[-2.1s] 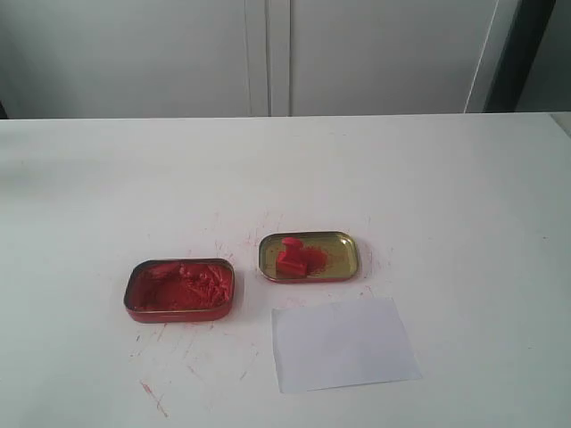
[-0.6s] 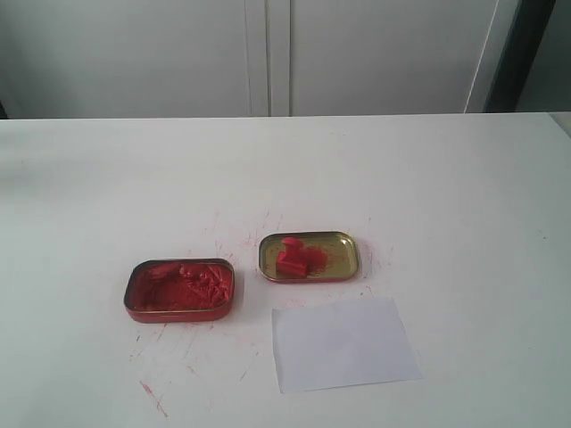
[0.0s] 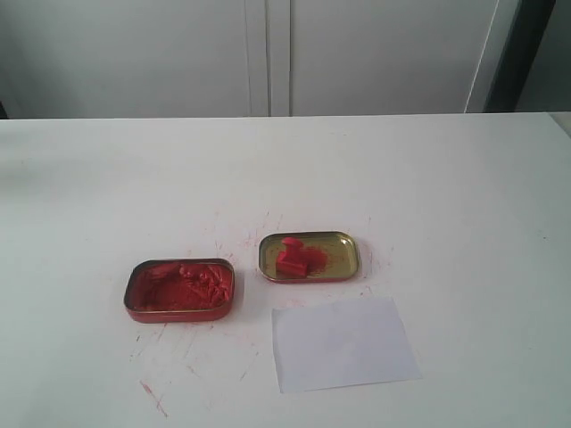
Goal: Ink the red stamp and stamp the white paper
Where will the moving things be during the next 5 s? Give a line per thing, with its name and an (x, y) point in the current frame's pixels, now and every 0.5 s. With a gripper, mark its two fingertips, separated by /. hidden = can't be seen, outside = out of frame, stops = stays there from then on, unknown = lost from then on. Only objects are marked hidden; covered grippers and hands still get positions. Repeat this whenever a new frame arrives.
robot's right gripper: outside outside outside outside outside outside outside (548, 178)/(549, 178) (519, 160)/(519, 160) (451, 161)/(451, 161) (376, 206)/(376, 206)

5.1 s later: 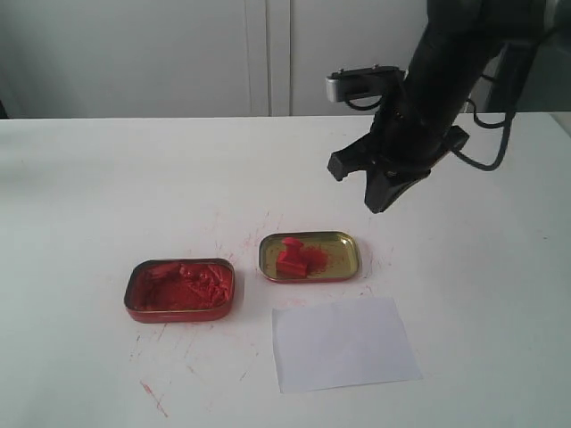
red stamp: (292, 258) (292, 258) (292, 258) (292, 258) (292, 258) (292, 258) (292, 258) (291, 255) (291, 240) (246, 237) (193, 251)
robot's right gripper: (370, 210)/(371, 210) (341, 225)/(341, 225) (315, 207)/(315, 207) (293, 224)/(293, 224) (283, 232)/(293, 210) (287, 252)/(295, 229) (290, 269)/(298, 247) (289, 259)/(291, 253) (285, 238)/(289, 231) (249, 230)/(253, 223) (186, 251)/(191, 243)

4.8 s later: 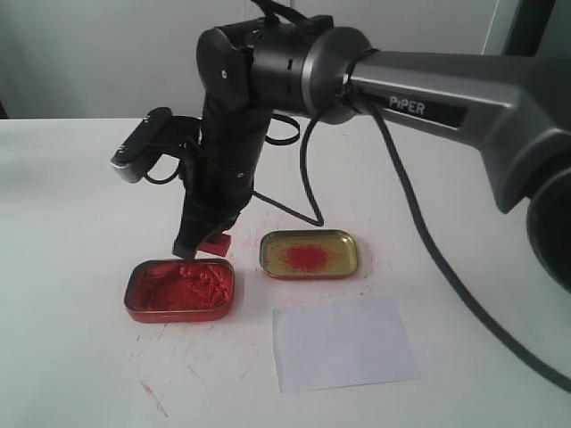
red stamp: (213, 237) (162, 271) (169, 284) (170, 285) (170, 285) (171, 284) (174, 284) (176, 287) (171, 281) (167, 266) (170, 261)
robot's right gripper: (206, 240)/(211, 232) (165, 275)/(170, 267) (171, 279)/(176, 271) (181, 299)/(185, 291) (182, 305)/(186, 296) (177, 292)/(181, 284) (168, 275)/(174, 267) (170, 286)/(176, 281) (167, 281)/(173, 275) (162, 261)/(169, 256) (163, 261)/(171, 256)

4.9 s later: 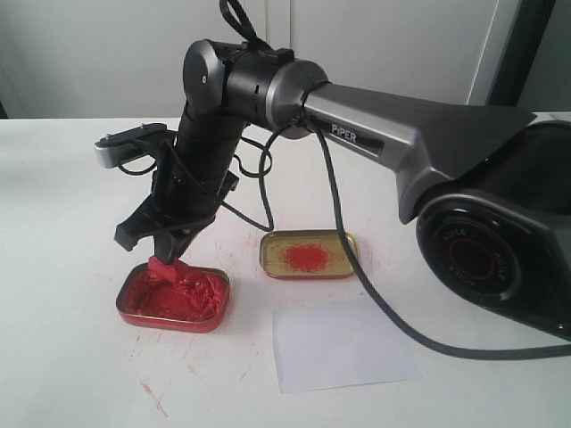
red stamp: (169, 262) (176, 258) (183, 253) (193, 253) (219, 273) (245, 292) (296, 291) (346, 291) (386, 301) (386, 322) (357, 325)
robot's right gripper: (163, 261)/(171, 256) (160, 240)/(169, 236) (165, 229)/(174, 225) (186, 251)/(196, 247) (205, 257)/(214, 253) (236, 288)/(245, 283) (271, 299)/(280, 293) (322, 291)/(332, 286) (397, 300)/(407, 296) (379, 319)/(388, 314) (337, 330)/(345, 325)

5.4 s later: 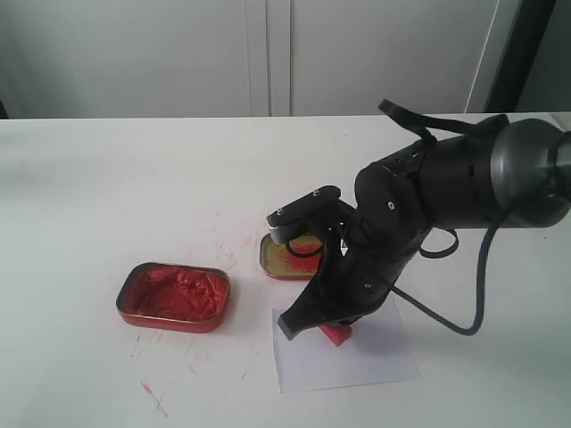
red stamp: (336, 325) (335, 327) (333, 329) (333, 330) (334, 330) (335, 330) (337, 325) (336, 325) (329, 336) stops
white paper: (343, 344) (342, 344) (342, 343) (342, 343) (342, 343) (342, 342) (343, 339) (340, 340) (334, 350) (333, 352) (333, 355)
robot's right gripper: (328, 321)/(336, 316) (327, 331)/(334, 326) (329, 343)/(337, 337) (329, 343)/(337, 337) (329, 343)/(337, 337) (328, 339)/(335, 332) (329, 326)/(335, 319) (320, 318)/(327, 311) (316, 333)/(323, 327) (319, 328)/(327, 323) (318, 334)/(325, 330)

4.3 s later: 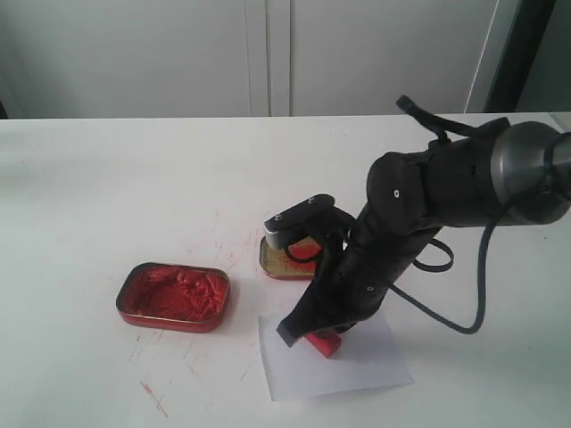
red stamp: (326, 336) (326, 336) (325, 331) (312, 315) (290, 319) (250, 330) (198, 345) (161, 356) (156, 365) (166, 382) (168, 383)
robot's right gripper: (314, 332)/(322, 326) (317, 334)/(325, 330) (313, 323)/(321, 319) (308, 312)/(315, 308) (289, 317)/(297, 316) (245, 336)/(254, 335) (188, 347)/(198, 346) (146, 339)/(157, 339) (149, 368)/(160, 369) (156, 379)/(166, 380) (146, 376)/(176, 383)

